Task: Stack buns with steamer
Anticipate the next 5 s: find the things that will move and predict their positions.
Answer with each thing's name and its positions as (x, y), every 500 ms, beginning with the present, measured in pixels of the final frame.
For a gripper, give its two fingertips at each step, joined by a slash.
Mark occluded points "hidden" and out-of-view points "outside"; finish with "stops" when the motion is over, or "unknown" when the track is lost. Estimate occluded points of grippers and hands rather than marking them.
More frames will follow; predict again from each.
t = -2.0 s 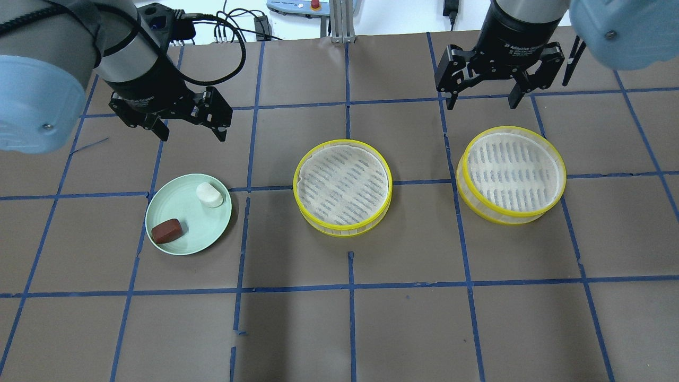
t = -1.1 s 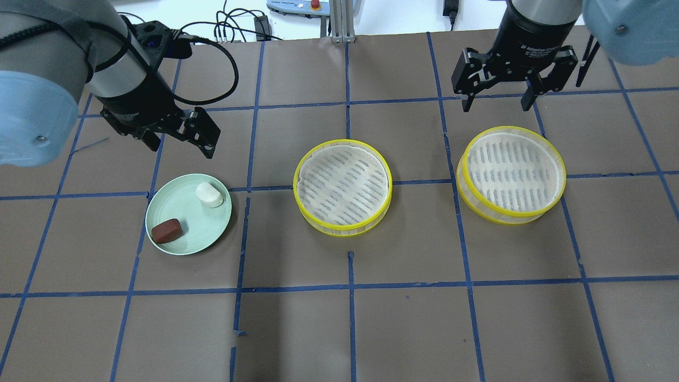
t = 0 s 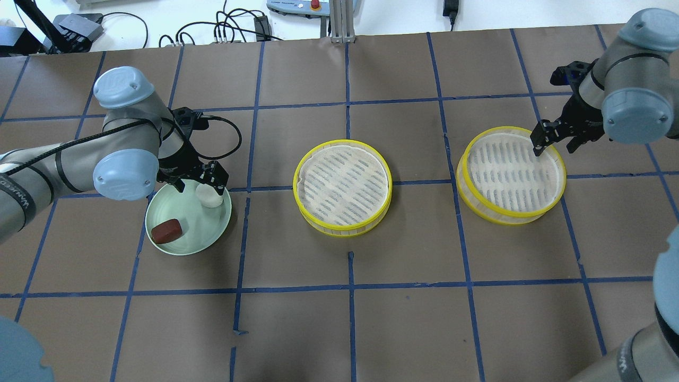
white bun: (210, 194) (210, 194) (210, 180) (258, 173) (317, 175) (329, 175) hidden hidden hidden hidden hidden
brown bun: (167, 230) (167, 230) (167, 230) (167, 230) (167, 230) (167, 230) (167, 230) (167, 230) (168, 233) (170, 216) (180, 187)
yellow-rimmed steamer basket: (511, 174) (511, 174) (514, 172) (522, 156) (493, 144) (431, 146) (382, 155) (342, 167) (339, 171) stops
robot's left gripper: (186, 189)/(222, 191) (195, 197)/(221, 199) (204, 183)/(206, 184) (245, 169)/(246, 169) (309, 180)/(314, 179) (277, 169)/(309, 167) (183, 172)/(222, 177) (151, 214)/(187, 219) (158, 226)/(186, 229) (168, 218)/(175, 218) (178, 182)/(182, 182)
robot's right gripper: (539, 149)/(572, 146) (550, 159)/(572, 157) (559, 161)/(563, 160) (576, 143)/(579, 143) (547, 134)/(551, 134) (486, 139)/(490, 139) (412, 158)/(416, 158) (393, 166)/(397, 166) (390, 171)/(393, 171) stops

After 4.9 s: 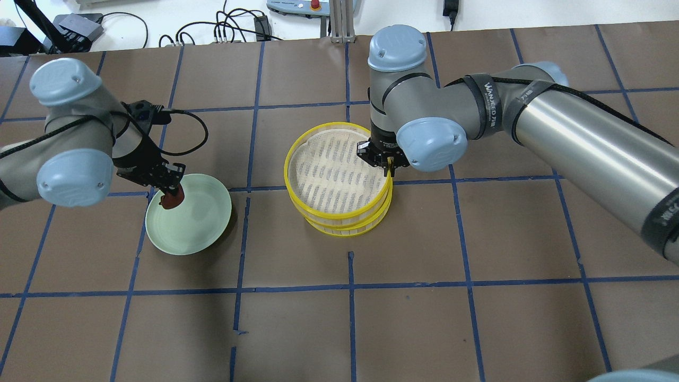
brown bun: (172, 195) (206, 166) (239, 159) (252, 156) (299, 150) (340, 146) (358, 146) (365, 147) stops
robot's left gripper: (173, 191)/(177, 191) (207, 159)/(211, 159) (238, 154)/(242, 154) (251, 152)/(255, 151) (289, 141)/(293, 141) (305, 137)/(337, 129) (278, 131)/(321, 127) (191, 130)/(238, 133) (146, 138)/(197, 139) (142, 143)/(194, 144) (143, 149)/(195, 149)
robot's right gripper: (389, 172)/(393, 172) (392, 169)/(395, 169) (396, 172)/(400, 172) (388, 166)/(410, 166) (425, 130)/(473, 135) (468, 129)/(526, 133) (470, 128)/(529, 132) (470, 126)/(530, 130) (470, 124)/(530, 127) (475, 121)/(535, 125) (478, 121)/(540, 125)

